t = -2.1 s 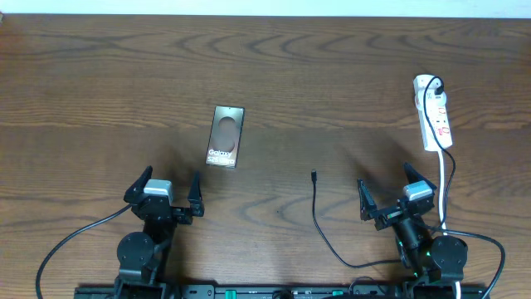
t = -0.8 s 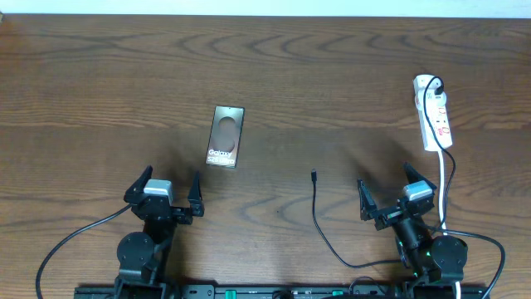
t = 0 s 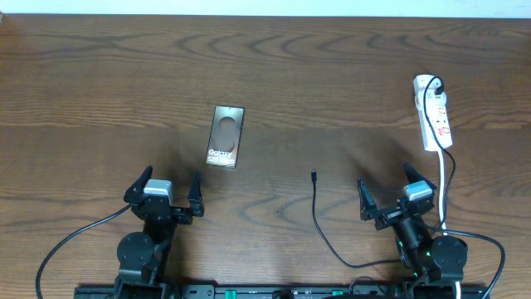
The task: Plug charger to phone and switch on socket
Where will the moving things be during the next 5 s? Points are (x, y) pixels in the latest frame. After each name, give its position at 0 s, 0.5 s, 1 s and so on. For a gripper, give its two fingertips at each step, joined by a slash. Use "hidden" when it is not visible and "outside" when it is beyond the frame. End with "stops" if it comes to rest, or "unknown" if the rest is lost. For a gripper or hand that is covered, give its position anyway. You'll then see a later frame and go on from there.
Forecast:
robot's left gripper: (153, 168)/(197, 173) (153, 168)/(197, 173) (153, 168)/(197, 173) (154, 163)/(198, 170) (133, 145)/(184, 148) (135, 74)/(188, 70) (170, 104)/(202, 100) (177, 120)/(204, 117) (190, 124)/(225, 121) (206, 130)/(240, 133) (204, 139)/(240, 142)

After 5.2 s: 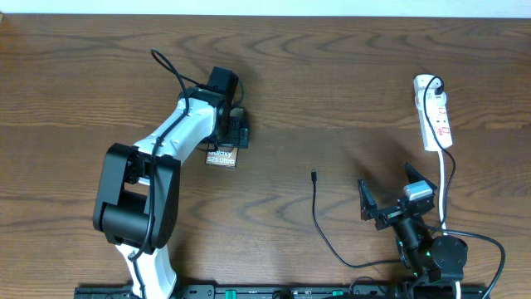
Galaxy smartphone: (225, 136) (225, 136) (230, 140) (225, 154) (220, 139) (220, 139) (220, 139) (220, 139) (219, 141) (221, 142) (232, 137)
robot's left gripper: (204, 139)/(241, 141) (210, 145)/(244, 147) (216, 155)/(245, 157) (211, 170)/(240, 170) (204, 149)/(235, 147) (209, 128)/(241, 126) (203, 139)/(235, 137) (203, 139)/(236, 137) (209, 144)/(235, 143) (204, 144)/(231, 142) (220, 139)/(248, 138)
robot's right gripper: (360, 180)/(402, 166) (360, 180)/(402, 166) (360, 180)/(402, 166) (360, 180)/(402, 166) (360, 180)/(402, 166) (360, 180)/(402, 166) (360, 180)/(402, 166) (360, 180)/(402, 166) (360, 180)/(402, 166) (360, 180)/(402, 166) (351, 187)/(389, 168)

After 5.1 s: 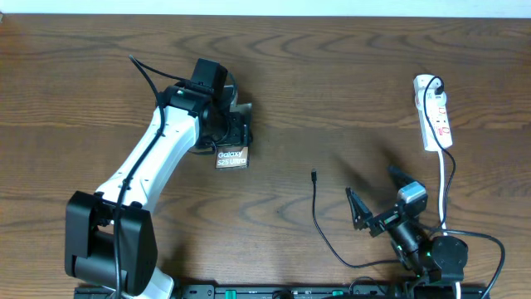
Galaxy smartphone: (234, 136) (251, 136) (268, 137) (283, 144) (284, 145) (284, 145) (285, 143) (290, 133) (295, 120) stops
robot's left gripper: (223, 139)/(250, 138) (247, 136)/(271, 138) (259, 136)/(282, 142) (273, 143)/(295, 153) (273, 141)/(296, 152) (273, 141)/(296, 152) (273, 140)/(295, 151) (260, 129)/(284, 139) (266, 113)/(283, 126) (292, 126)/(301, 141) (294, 124)/(301, 134)
robot's right gripper: (348, 190)/(385, 169) (353, 172)/(385, 160) (334, 127)/(351, 129) (305, 129)/(320, 135) (298, 131)/(310, 138) (296, 127)/(300, 130) (292, 131)/(294, 132) (298, 121)/(298, 121) (300, 108)/(300, 108) stops

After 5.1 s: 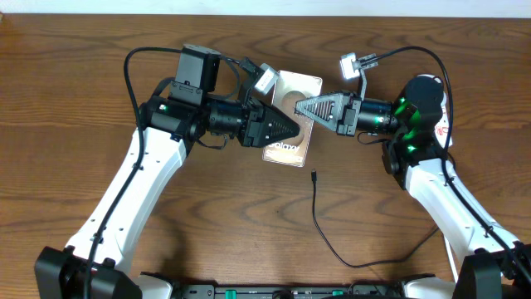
Galaxy smartphone: (292, 119) (292, 118) (288, 124) (274, 138) (264, 147) (260, 154) (260, 160) (271, 171) (282, 180) (283, 188) (282, 188)
robot's left gripper: (293, 124)/(299, 131) (294, 124)/(296, 126) (289, 129)/(290, 130) (270, 147)/(271, 147) (263, 155)/(264, 155) (261, 159)/(262, 159) (262, 163)/(263, 163) (270, 181)/(271, 180) (287, 184)/(288, 182) (286, 191)/(287, 189) (286, 193)/(287, 191)
robot's right gripper: (298, 106)/(298, 106) (297, 105)/(297, 105) (297, 106)/(301, 106) (316, 142)/(331, 145) (323, 168)/(343, 170) (312, 188)/(334, 186) (309, 189)/(337, 186) (321, 178)/(360, 180) (325, 176)/(364, 179) stops

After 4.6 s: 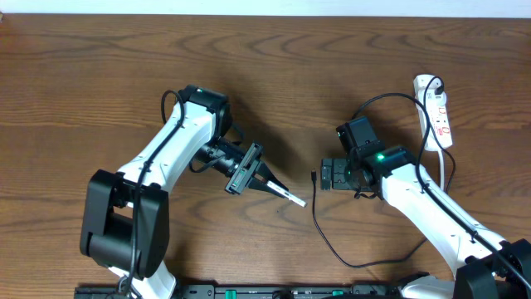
Galaxy smartphone: (283, 191) (281, 188) (281, 173) (245, 141) (229, 137) (229, 137) (229, 137) (229, 137) (229, 137) (234, 120) (239, 104)
robot's left gripper: (286, 193)/(287, 192) (286, 193)/(287, 191) (285, 175)/(286, 174) (232, 135)/(232, 134) (231, 139)/(232, 138) (231, 139)/(232, 138) (231, 139)/(232, 138) (231, 139)/(232, 138) (231, 139)/(232, 138) (233, 136)/(234, 135) (240, 114)/(240, 113)
robot's right gripper: (325, 176)/(364, 179) (327, 178)/(366, 178) (320, 178)/(357, 169) (300, 184)/(315, 185) (327, 204)/(333, 205) (344, 199)/(359, 202) (344, 191)/(350, 193) (341, 191)/(345, 193) (342, 189)/(342, 189) (324, 180)/(324, 180) (311, 169)/(311, 169)

